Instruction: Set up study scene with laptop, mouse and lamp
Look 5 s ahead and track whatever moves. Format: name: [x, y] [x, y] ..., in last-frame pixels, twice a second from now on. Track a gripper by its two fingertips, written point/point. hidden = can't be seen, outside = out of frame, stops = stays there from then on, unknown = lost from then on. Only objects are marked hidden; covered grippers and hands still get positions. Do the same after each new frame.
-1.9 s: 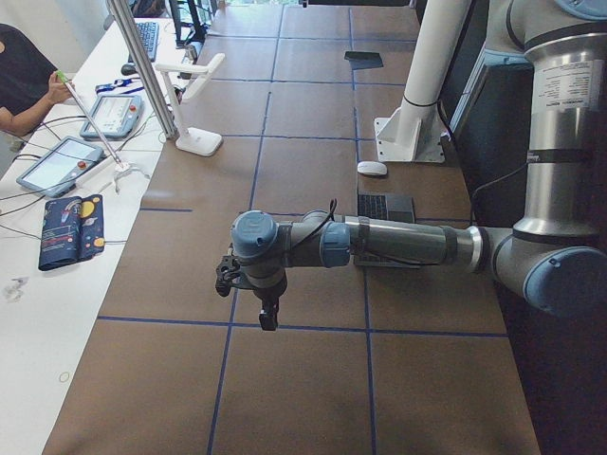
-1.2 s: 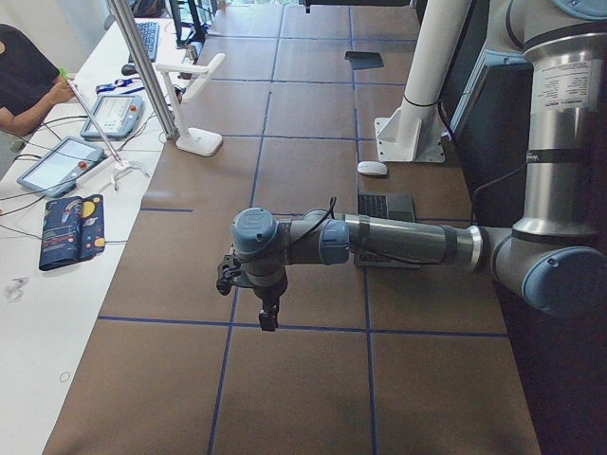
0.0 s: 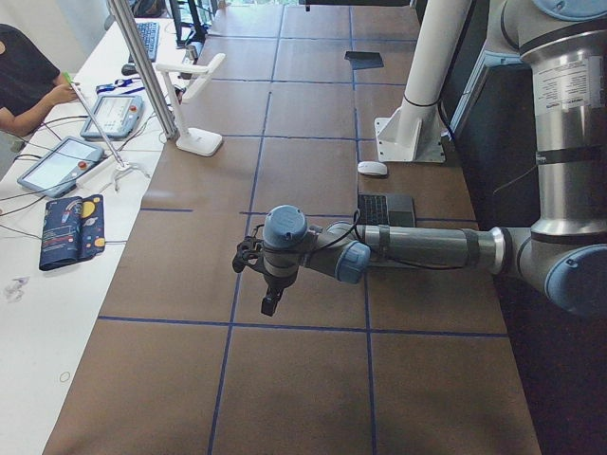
grey open laptop: [386, 227] [386, 227] [386, 227] [386, 227] [386, 227] [386, 227] [383, 227] [372, 229] [360, 230] [322, 214] [290, 195]
robot's left gripper: [271, 310]/[284, 280] [291, 280]/[292, 248] [321, 236]/[311, 209] [355, 203]/[337, 182] [365, 190]/[341, 177] [369, 188]/[343, 179] [367, 194]/[349, 188] [358, 191]/[355, 190] [343, 186]/[341, 185] [305, 176]/[304, 175] [267, 149]/[265, 149]

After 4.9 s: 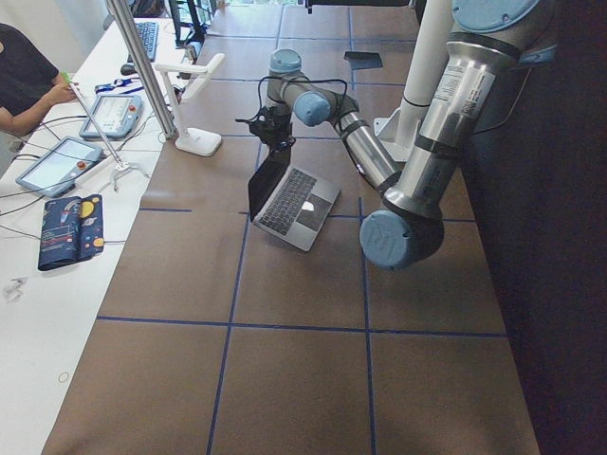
grey open laptop: [291, 201] [286, 176] [280, 152] [275, 135] [271, 136] stops
robot's left gripper: [273, 156]/[272, 155] [256, 127]/[254, 126] [259, 100]/[258, 99] [253, 98]/[252, 98] [249, 101]/[248, 101] [253, 98]/[243, 95] [265, 96]/[248, 88] [292, 113]/[276, 101] [310, 128]/[294, 111] stops
robot's right gripper: [311, 13]/[308, 7] [311, 13]/[308, 7] [311, 13]/[308, 7] [311, 13]/[309, 7] [311, 13]/[309, 7] [311, 13]/[309, 8] [310, 16]/[309, 12] [320, 34]/[320, 29] [340, 42]/[341, 36] [348, 48]/[349, 41] [351, 52]/[352, 45]

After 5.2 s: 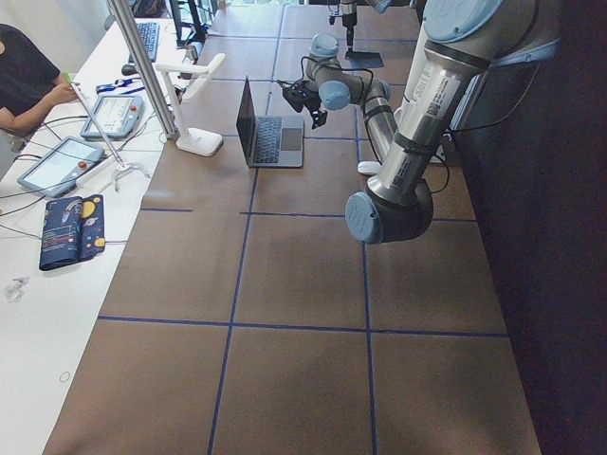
black mouse pad: [364, 60] [359, 63] [354, 67] [342, 73] [317, 84] [292, 95] [282, 101] stops
robot's left gripper: [314, 127]/[299, 110] [315, 124]/[300, 106] [316, 121]/[301, 102] [320, 126]/[306, 108] [328, 137]/[316, 118] [339, 151]/[333, 132] [354, 158]/[352, 140] [362, 163]/[361, 146] [370, 168]/[371, 153] stops
robot's right gripper: [352, 53]/[353, 46] [355, 55]/[355, 51] [354, 55]/[354, 55] [336, 66]/[336, 66] [303, 77]/[303, 77] [279, 87]/[279, 87] [274, 92]/[274, 92] [271, 91]/[274, 89] [267, 79]/[274, 76] stops

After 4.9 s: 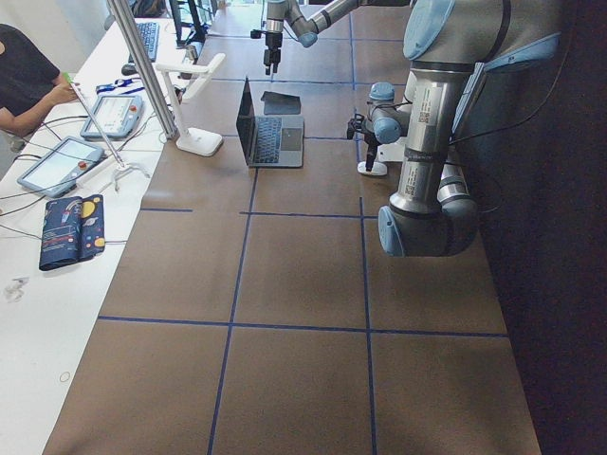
white computer mouse: [372, 168] [372, 168] [372, 168] [372, 168] [372, 168] [368, 161] [365, 154] [353, 141] [333, 123] [310, 104] [297, 97]
robot's left gripper: [368, 171]/[372, 155] [367, 172]/[371, 157] [367, 174]/[371, 158] [368, 175]/[371, 160] [368, 176]/[371, 162] [369, 175]/[371, 164] [366, 168]/[368, 157] [347, 145]/[351, 134] [327, 125]/[331, 115] [306, 109]/[310, 100] [293, 99]/[297, 90]
robot's right gripper: [268, 76]/[275, 74] [268, 77]/[275, 74] [268, 76]/[275, 74] [268, 77]/[275, 74] [268, 76]/[275, 74] [268, 75]/[275, 73] [269, 74]/[275, 72] [271, 67]/[277, 65] [275, 53]/[282, 52] stops

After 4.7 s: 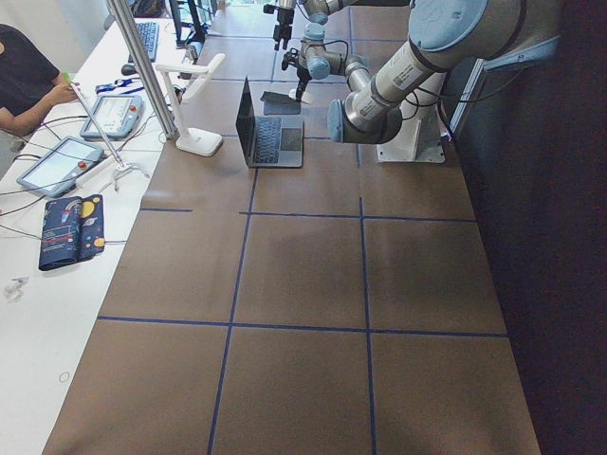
white computer mouse: [301, 96] [294, 97] [287, 99] [282, 100] [282, 100] [282, 100] [282, 100] [282, 100] [282, 100] hidden hidden
robot's left gripper: [300, 103]/[304, 94] [290, 100]/[293, 92] [281, 103]/[284, 95] [279, 105]/[282, 96] [279, 104]/[283, 91] [281, 95]/[285, 81] [289, 92]/[292, 76] [290, 95]/[293, 78] [286, 120]/[289, 101] [280, 144]/[286, 126] [266, 172]/[278, 156]
robot's right gripper: [277, 51]/[284, 50] [278, 50]/[285, 49] [278, 50]/[285, 49] [278, 49]/[285, 49] [278, 49]/[285, 48] [279, 48]/[286, 48] [277, 41]/[285, 41] [281, 34]/[287, 33] [284, 28]/[289, 26] [289, 21]/[290, 17] [295, 6]/outside

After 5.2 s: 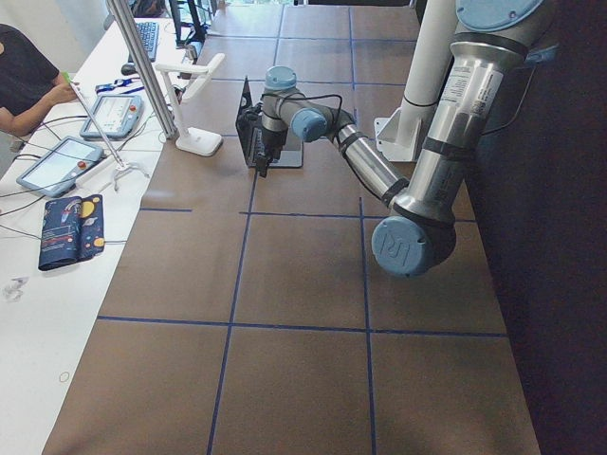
robot's left gripper: [257, 191]/[272, 174] [244, 258]/[264, 237] [250, 325]/[265, 293] [259, 324]/[267, 290] [277, 312]/[283, 278] [284, 311]/[289, 277] [289, 316]/[295, 281] [302, 333]/[307, 298] [298, 334]/[303, 299] stops
robot's right gripper: [298, 3]/outside [301, 3]/outside [302, 4]/outside [302, 4]/outside [306, 7]/outside [310, 8]/[308, 1] [308, 7]/outside [306, 9]/[304, 1] stops

